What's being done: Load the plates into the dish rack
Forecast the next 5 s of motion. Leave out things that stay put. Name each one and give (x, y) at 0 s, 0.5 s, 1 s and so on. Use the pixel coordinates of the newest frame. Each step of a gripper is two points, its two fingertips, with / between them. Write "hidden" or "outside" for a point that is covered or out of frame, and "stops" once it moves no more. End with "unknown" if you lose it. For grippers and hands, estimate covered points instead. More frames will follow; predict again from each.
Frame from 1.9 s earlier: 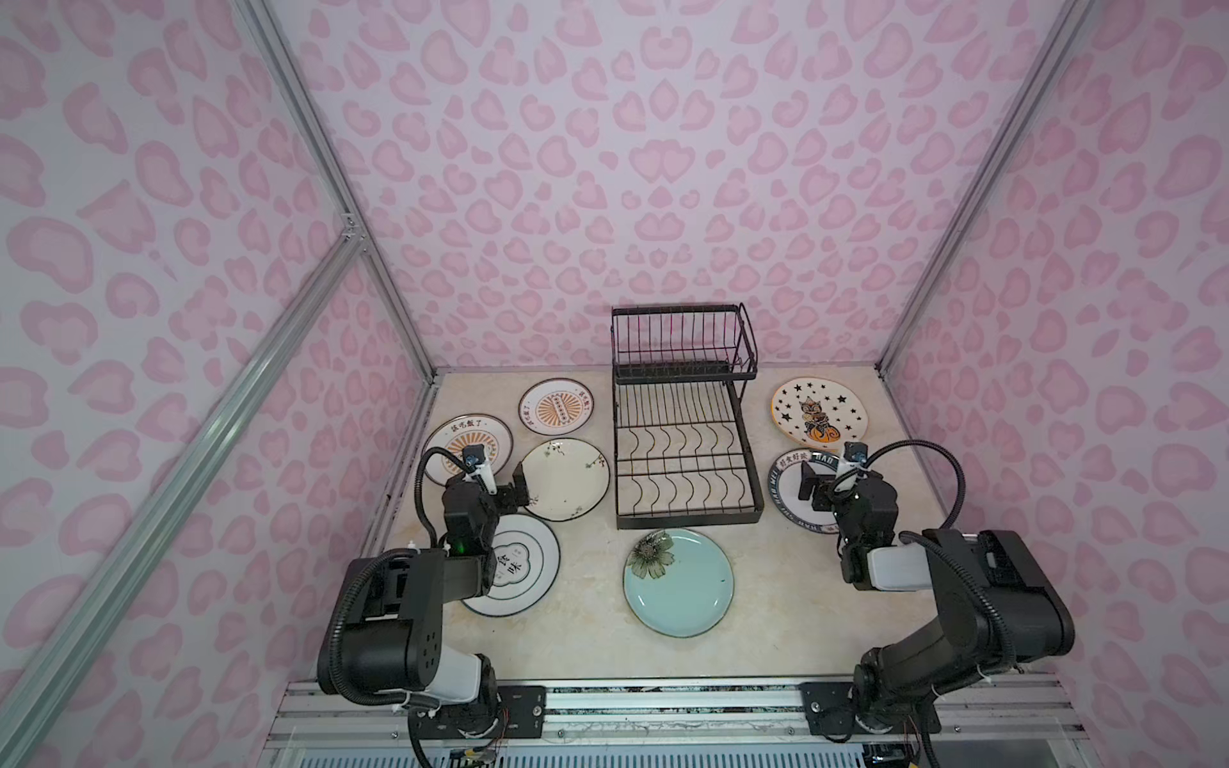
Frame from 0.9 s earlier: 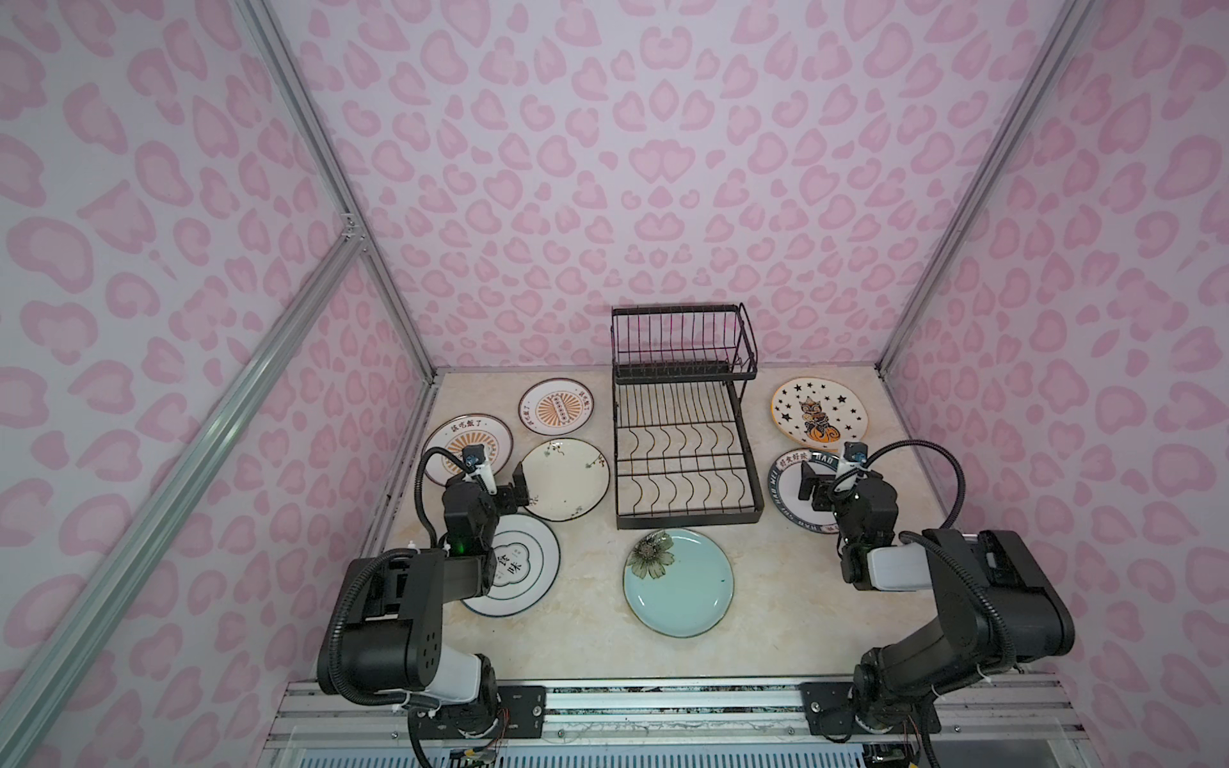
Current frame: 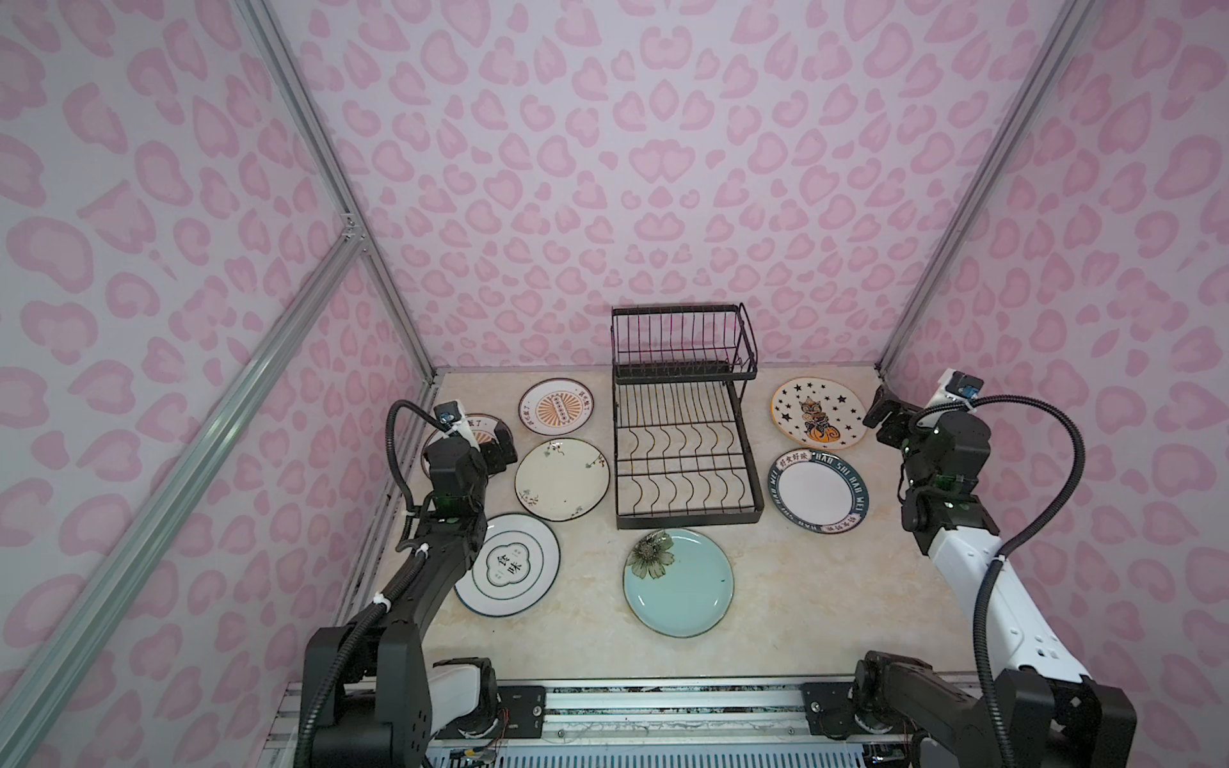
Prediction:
robot's left gripper: (453, 435)/(501, 423) (493, 433)/(534, 422) (501, 433)/(540, 422) (502, 444)/(540, 431) (497, 444)/(536, 430) (498, 445)/(538, 431) (499, 446)/(539, 432) (498, 446)/(538, 432) (499, 446)/(538, 432) (501, 447)/(540, 432) (512, 445)/(549, 431)
robot's right gripper: (880, 389)/(933, 408) (896, 391)/(936, 417) (874, 415)/(893, 445) (850, 421)/(863, 444) (849, 423)/(856, 437) (850, 427)/(855, 437) (849, 428)/(853, 436) (849, 427)/(850, 428) (862, 413)/(862, 414) (867, 403)/(868, 404) (858, 434)/(859, 435)

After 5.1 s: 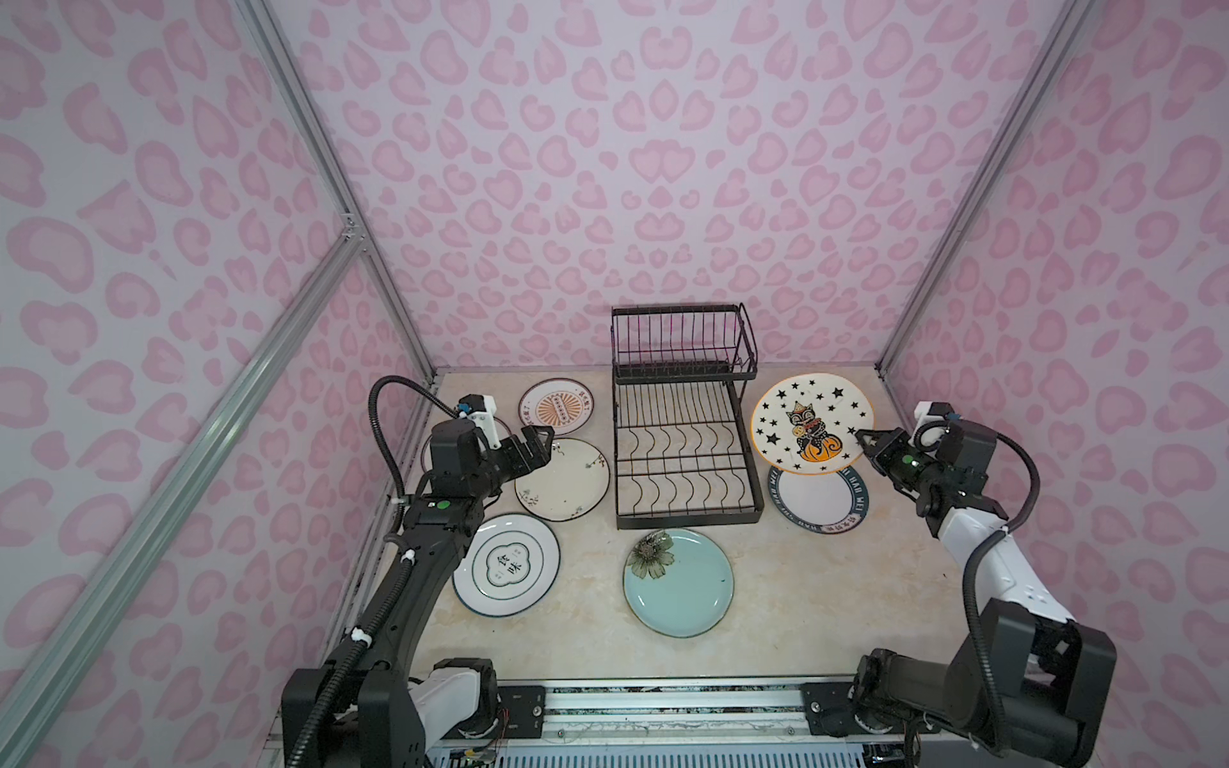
cream plate with cat and stars: (810, 424) (736, 452) (693, 458) (670, 450) (661, 444) (659, 438) (662, 438) stops
robot's left gripper: (516, 445)/(552, 431) (562, 449)/(596, 439) (596, 453)/(629, 444) (613, 449)/(637, 443) (621, 444)/(630, 441) (626, 436)/(629, 435) (627, 435)/(630, 434) (628, 434)/(632, 433) (628, 432)/(632, 431) (628, 429)/(631, 428) (615, 432)/(638, 429)
robot's right gripper: (858, 433)/(859, 434) (778, 455)/(779, 456) (725, 449)/(725, 450) (708, 441)/(709, 441) (705, 441)/(706, 441) (705, 435)/(706, 436) (699, 433)/(703, 437) stops

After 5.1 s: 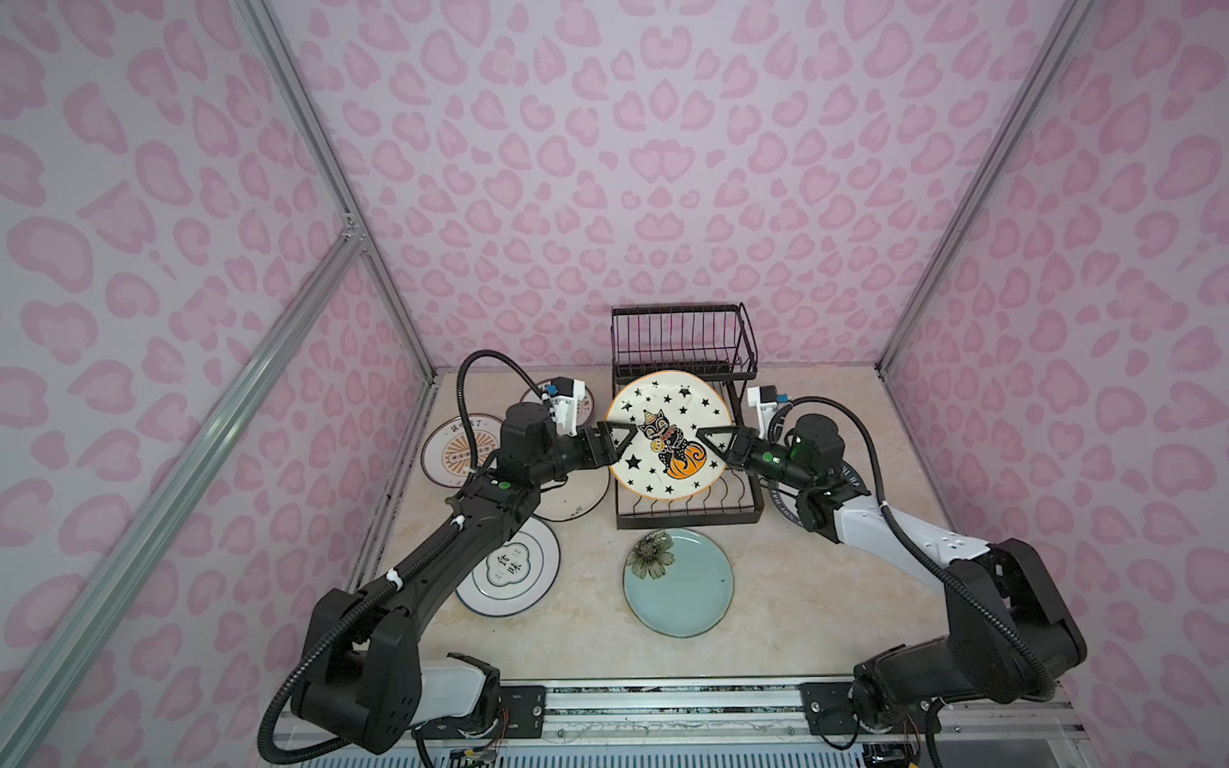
cream plate with cat and stars: (670, 436) (692, 394) (724, 317) (743, 296) (743, 287) (742, 282) (739, 281) (739, 285) (734, 297) (730, 309) (730, 311)
robot's left gripper: (610, 432)/(635, 429) (583, 431)/(614, 429) (576, 439)/(608, 437) (575, 442)/(607, 441) (575, 441)/(607, 440) (571, 445)/(604, 444) stops
robot's right gripper: (698, 432)/(699, 433) (726, 391)/(728, 392) (758, 318)/(760, 319) (773, 297)/(775, 298) (768, 287)/(771, 288) (764, 279)/(768, 280) (761, 275)/(765, 275) (757, 277)/(762, 276) (749, 288)/(754, 287) (743, 298)/(747, 297) (742, 301)/(746, 301)

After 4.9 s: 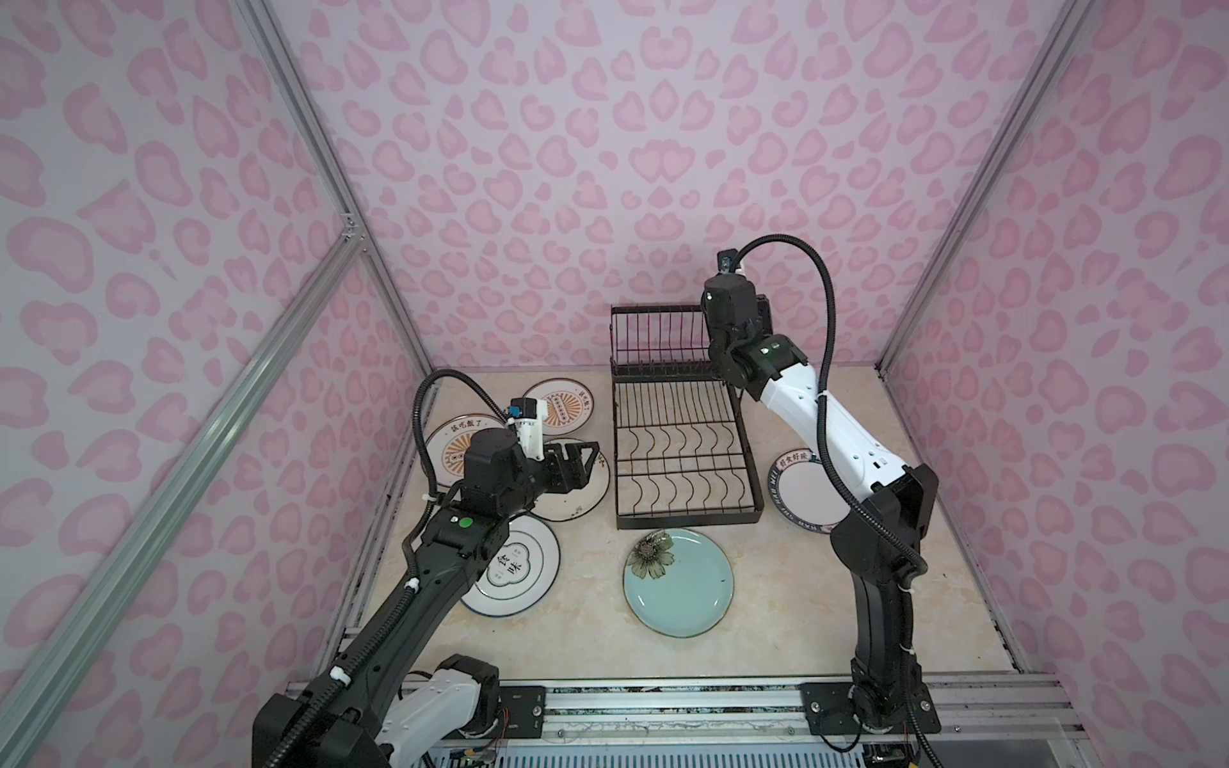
robot's right gripper: (742, 301)/(746, 300) (731, 300)/(748, 298) (738, 295)/(752, 295) (744, 294)/(759, 295) (731, 285)/(769, 286) (742, 275)/(785, 276) (760, 376)/(796, 374) (738, 469)/(767, 470) (715, 545)/(739, 550) (716, 575)/(738, 582) (708, 576)/(720, 581)

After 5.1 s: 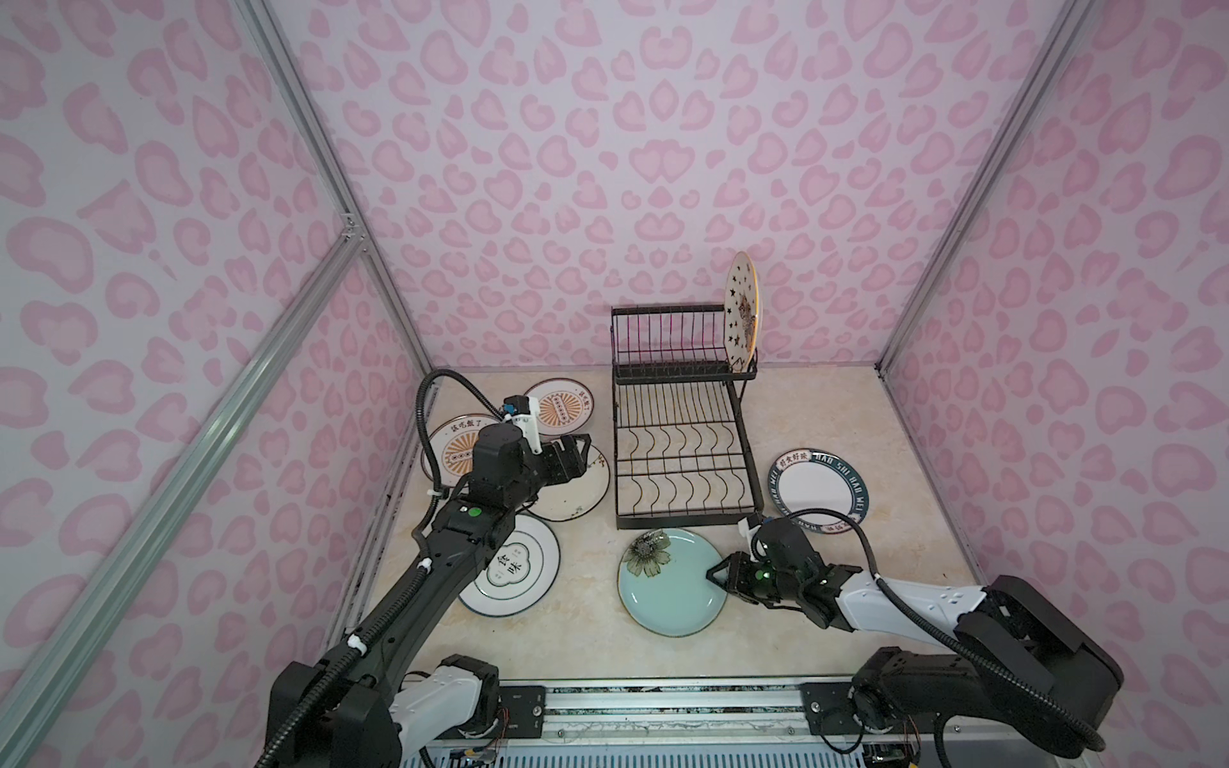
mint green plate with flower: (672, 582) (668, 580) (678, 578) (684, 551) (671, 494) (660, 463) (655, 457) (655, 450) (656, 449) (651, 449) (637, 447)
robot's left gripper: (554, 445)/(589, 438) (553, 444)/(587, 437) (556, 447)/(590, 438) (562, 447)/(595, 439) (580, 456)/(610, 449) (597, 465)/(622, 458) (613, 461)/(626, 457) (618, 450)/(619, 449) (619, 448)/(621, 448) (607, 448)/(609, 447) (596, 447)/(597, 446)
robot's right gripper: (709, 577)/(718, 582) (712, 580)/(714, 581) (725, 577)/(726, 577) (730, 534)/(730, 535) (719, 481)/(719, 481) (703, 451)/(704, 451) (695, 447)/(696, 447) (696, 444)/(696, 444) (695, 440)/(698, 442) (687, 435)/(697, 439) (674, 438)/(691, 445)

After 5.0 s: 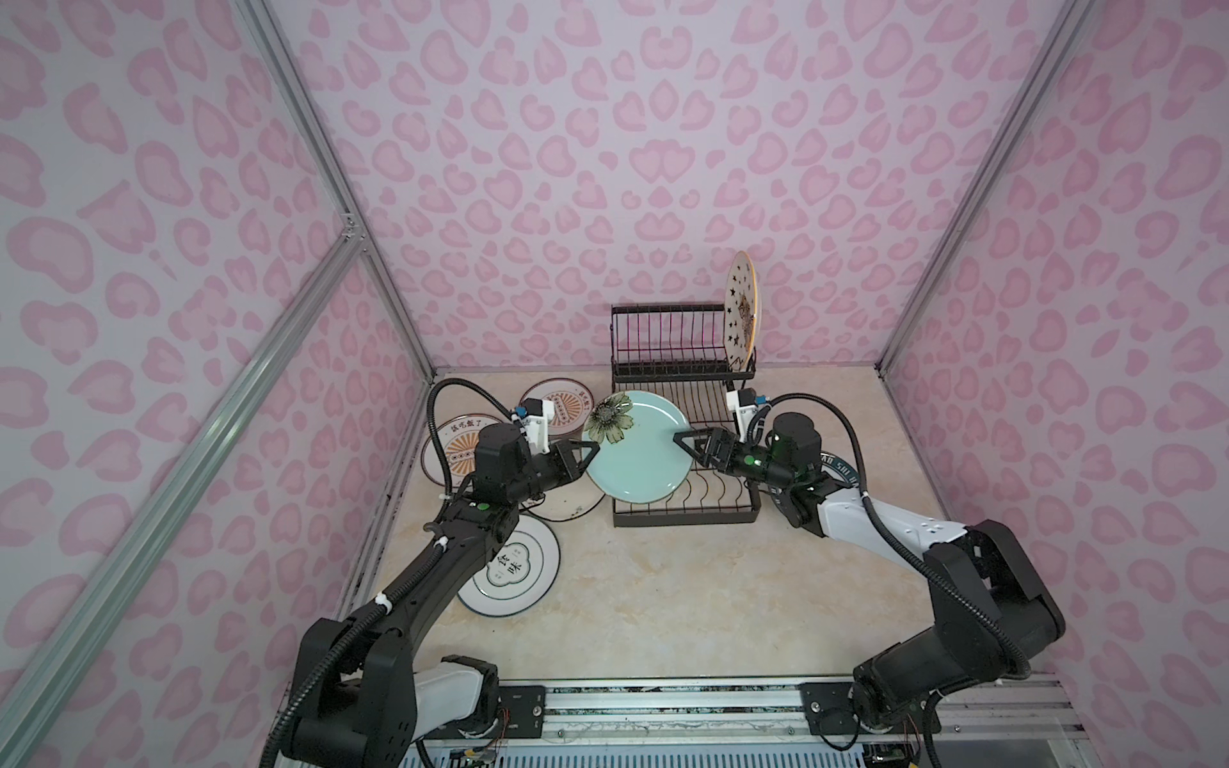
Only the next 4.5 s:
mint green plate with flower: (638, 447) (632, 445) (632, 444) (628, 438) (636, 440) (653, 416) (665, 378) (682, 321) (698, 295) (704, 296)
robot's left gripper: (596, 447)/(598, 446) (590, 447)/(592, 447) (589, 445)/(591, 444) (587, 441)/(588, 441) (579, 444)/(598, 437) (572, 444)/(592, 437) (571, 446)/(591, 440) (571, 454)/(590, 447) stops
robot's right gripper: (676, 437)/(692, 444) (649, 442)/(661, 448) (650, 443)/(654, 446) (651, 440)/(653, 441) (660, 438)/(662, 439) (682, 413)/(685, 413) (692, 376)/(695, 375) (708, 319)/(712, 319) (723, 296)/(728, 296) (718, 294)/(724, 294)

